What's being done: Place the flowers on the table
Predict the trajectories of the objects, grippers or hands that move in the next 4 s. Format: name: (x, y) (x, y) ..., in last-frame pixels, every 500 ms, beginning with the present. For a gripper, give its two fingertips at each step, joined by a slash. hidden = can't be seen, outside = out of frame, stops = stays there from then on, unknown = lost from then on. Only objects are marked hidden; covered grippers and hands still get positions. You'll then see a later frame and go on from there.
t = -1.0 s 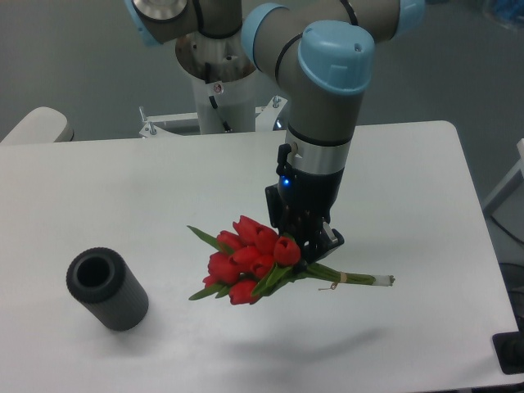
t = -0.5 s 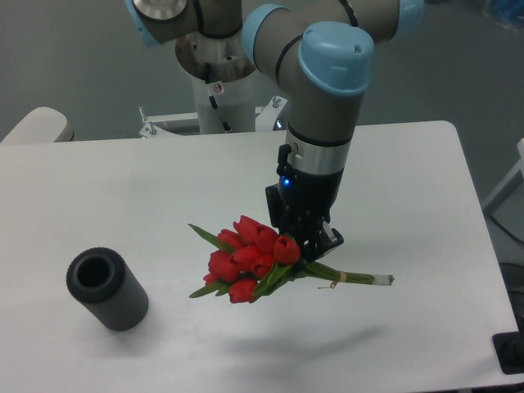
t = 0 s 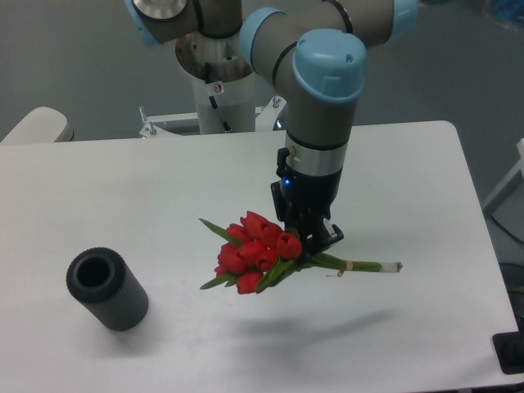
red tulip bouquet: (287, 256) (294, 237) (305, 226) (317, 222) (312, 223) (308, 259) (308, 264) stops
gripper: (305, 265)/(292, 251) (297, 236)/(286, 224) (313, 225)/(303, 214) (331, 219)/(320, 209) (328, 218)/(316, 207) (348, 230)/(318, 203) (339, 260)/(305, 231) (319, 281)/(280, 248) (309, 292)/(267, 257)

